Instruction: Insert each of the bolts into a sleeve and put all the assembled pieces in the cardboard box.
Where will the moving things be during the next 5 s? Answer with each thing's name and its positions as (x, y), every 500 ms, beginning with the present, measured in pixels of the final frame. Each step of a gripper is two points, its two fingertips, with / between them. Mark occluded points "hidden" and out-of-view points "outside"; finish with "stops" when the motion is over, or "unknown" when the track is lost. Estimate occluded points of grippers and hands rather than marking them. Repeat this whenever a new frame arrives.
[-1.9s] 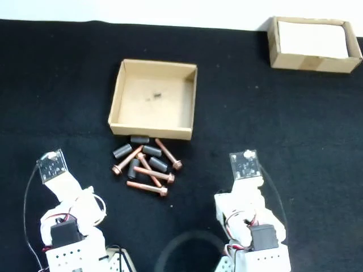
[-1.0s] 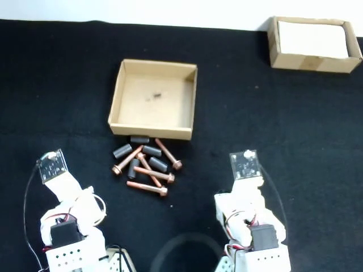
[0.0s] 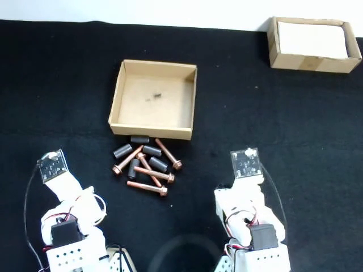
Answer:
left gripper: (84, 203)/(88, 201) (84, 203)/(88, 201) (84, 201)/(88, 199) (83, 198)/(88, 197) (81, 194)/(86, 193) (66, 176)/(75, 175) (7, 160)/(16, 152) (8, 190)/(15, 179) (9, 208)/(16, 196) (12, 208)/(18, 196) (14, 209)/(21, 196)
right gripper: (219, 185)/(224, 184) (234, 167)/(238, 167) (237, 176)/(243, 176) (239, 186)/(248, 185) (241, 194)/(251, 192) (205, 189)/(214, 180) (164, 178)/(167, 165) (139, 168)/(139, 153) (125, 161)/(121, 146) (125, 159)/(121, 147) (125, 157)/(121, 147)

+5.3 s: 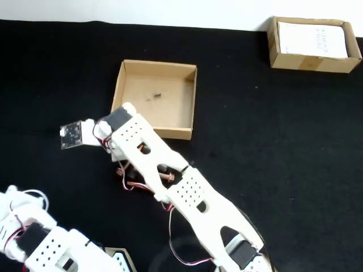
copper bolt: (130, 161) (130, 161) (130, 161) (130, 161) (130, 161) (128, 152) (124, 143) (120, 138) stops
left gripper: (16, 209)/(23, 197) (41, 200)/(50, 189) (65, 180)/(77, 171) (88, 171)/(102, 166) (113, 174)/(127, 175) (113, 163)/(125, 157) (106, 145)/(117, 137) (106, 136)/(117, 130) (110, 140)/(120, 131) (109, 142)/(118, 131) (112, 138)/(116, 134)
right gripper: (125, 155)/(121, 147) (147, 118)/(149, 111) (202, 131)/(210, 127) (242, 162)/(251, 159) (261, 178)/(270, 177) (261, 180)/(270, 178) (260, 181)/(269, 179) (255, 181)/(264, 179) (252, 182)/(261, 179) (251, 181)/(260, 179) (252, 177)/(261, 175)

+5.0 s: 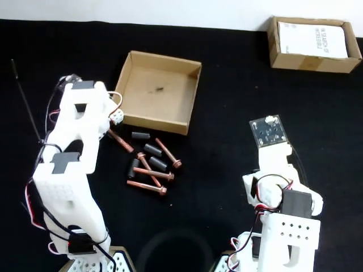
black sleeve: hidden hidden hidden (226, 151) (212, 150) (210, 152) (209, 154) (210, 154) (210, 154) hidden hidden
copper bolt: (119, 140) (124, 138) (130, 136) (142, 130) (182, 104) (199, 112) (208, 116) (212, 125) (211, 135) (212, 136) (217, 121)
left gripper: (112, 138)/(116, 134) (118, 135)/(124, 132) (124, 132)/(131, 130) (137, 124)/(145, 123) (176, 92)/(187, 95) (194, 99)/(206, 103) (204, 103)/(216, 108) (209, 114)/(222, 119) (205, 125)/(220, 133) (183, 135)/(198, 144) (137, 140)/(149, 145)
right gripper: (252, 177)/(261, 175) (240, 167)/(252, 165) (228, 157)/(242, 156) (216, 149)/(232, 149) (202, 147)/(218, 147) (200, 152)/(216, 149) (199, 156)/(216, 151) (200, 155)/(216, 148) (200, 155)/(217, 149) (202, 146)/(219, 141) (206, 123)/(223, 121)

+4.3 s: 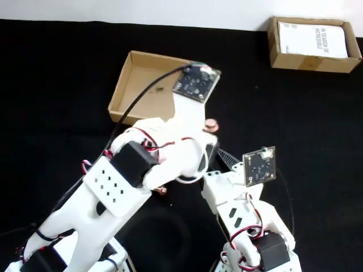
copper bolt: (210, 142) (215, 127) (220, 112) (193, 111) hidden hidden hidden (166, 118) stops
left gripper: (201, 133)/(217, 144) (155, 138)/(168, 145) (110, 144)/(119, 146) (81, 145)/(87, 145) (79, 145)/(84, 145) (78, 146)/(84, 145) (78, 146)/(84, 145) (68, 150)/(73, 149) (41, 161)/(47, 159) (40, 159)/(45, 157) (39, 158)/(44, 156)
right gripper: (200, 155)/(217, 149) (204, 132)/(221, 129) (208, 109)/(226, 109) (184, 108)/(198, 105) (160, 106)/(167, 98) (159, 116)/(162, 107) (146, 119)/(149, 109) (136, 126)/(140, 114) (138, 144)/(140, 130) (139, 142)/(141, 130) (140, 139)/(142, 131)

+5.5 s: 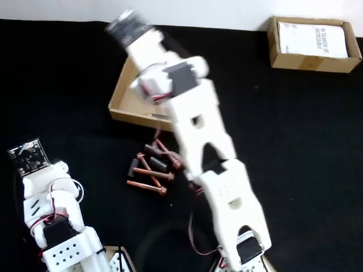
black sleeve: hidden (223, 64) (263, 108) (303, 152) (343, 196) (356, 208) (351, 201) (347, 196) (345, 195) (341, 191) (336, 186)
left gripper: (47, 160)/(55, 158) (58, 169)/(69, 166) (82, 166)/(91, 168) (106, 163)/(113, 170) (129, 160)/(136, 172) (154, 150)/(155, 164) (162, 144)/(159, 158) (169, 143)/(164, 158) (173, 147)/(167, 162) (171, 149)/(164, 165) (170, 153)/(164, 159)
right gripper: (145, 93)/(151, 86) (212, 74)/(230, 66) (253, 113)/(269, 110) (294, 152)/(309, 153) (335, 191)/(349, 197) (348, 201)/(360, 208) (343, 194)/(355, 201) (339, 191)/(352, 196) (339, 190)/(351, 195) (335, 185)/(347, 191) (329, 180)/(342, 186)

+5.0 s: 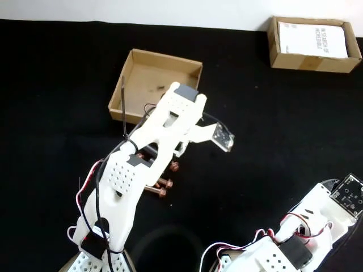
black sleeve: (336, 186) (332, 185) (306, 170) (254, 154) (228, 137) stops
copper bolt: (167, 155) (182, 137) hidden (197, 81) (192, 87) (179, 115) (221, 101) (230, 110) (233, 111) (235, 110) (235, 109)
left gripper: (170, 153)/(164, 159) (186, 136)/(180, 141) (209, 98)/(213, 105) (196, 74)/(208, 82) (190, 78)/(203, 81) (175, 104)/(188, 108) (221, 82)/(234, 88) (230, 96)/(241, 102) (234, 97)/(244, 103) (236, 95)/(246, 101) (238, 94)/(247, 99)
right gripper: (329, 180)/(342, 186) (325, 179)/(339, 185) (296, 165)/(313, 173) (244, 154)/(261, 156) (218, 137)/(235, 137) stops

